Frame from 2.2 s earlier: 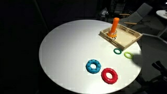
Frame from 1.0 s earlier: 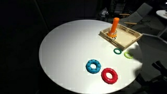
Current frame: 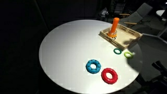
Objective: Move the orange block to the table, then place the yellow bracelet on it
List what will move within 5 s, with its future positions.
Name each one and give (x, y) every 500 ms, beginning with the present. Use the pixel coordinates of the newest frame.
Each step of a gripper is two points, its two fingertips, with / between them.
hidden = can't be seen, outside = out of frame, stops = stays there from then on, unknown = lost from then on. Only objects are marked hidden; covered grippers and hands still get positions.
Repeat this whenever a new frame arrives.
orange ring-stacking peg: (113, 30) (113, 30) (113, 30) (113, 30) (113, 30) (113, 29) (114, 27) (111, 22) (108, 22) (107, 28) (111, 36)
gripper: outside/(163, 25) (161, 21)/(148, 23) (145, 21)/(134, 22) (131, 23)/(122, 23) (123, 22)/(114, 24) (118, 21)/(113, 23) (118, 18)/(114, 19) (116, 12)/(112, 13) (112, 11)/(108, 12) (112, 18)/(108, 18) (116, 25)/(112, 26)

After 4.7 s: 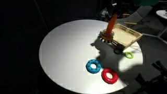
orange ring-stacking peg: (108, 30) (112, 37) (112, 39) (112, 41) stops
gripper: (113, 20)/(109, 20) (117, 27)/(112, 28) (117, 29)/(113, 31) (121, 30)/(114, 33) (125, 34)/(116, 38) (134, 33)/(125, 36) (140, 37)/(131, 41) (143, 41)/(134, 44) (143, 45)/(135, 49) (140, 48)/(132, 52) (138, 52)/(130, 56)

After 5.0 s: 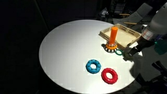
orange ring-stacking peg: (112, 41) (112, 41) (112, 41) (111, 41) (111, 42) (111, 41) (109, 41) (109, 41) (109, 41) (109, 40) (109, 39)
yellow bracelet ring: (128, 55) (128, 55) (126, 56) (126, 50) (125, 43) (122, 35) (118, 29) (117, 27) (117, 27) (115, 28) (113, 27)
gripper: (138, 52)/(130, 56) (135, 53)/(127, 57) (131, 54)/(125, 57) (131, 50)/(124, 52) (129, 42)/(122, 44) (125, 35)/(118, 37) (122, 30)/(115, 31) (121, 27)/(114, 27) (121, 27)/(113, 28) (119, 29)/(112, 29) (116, 28)/(109, 28)

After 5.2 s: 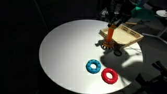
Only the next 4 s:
yellow bracelet ring: (112, 26) (113, 24) (112, 24) (112, 24) (113, 26) (113, 29) (108, 40) (108, 41) (108, 41)
gripper: (116, 27)/(109, 27) (117, 25)/(110, 25) (117, 23)/(109, 23) (116, 25)/(108, 24) (116, 27)/(108, 27) (117, 29)/(109, 29) (118, 28)/(108, 29) (120, 29)/(109, 30) (128, 23)/(117, 25)

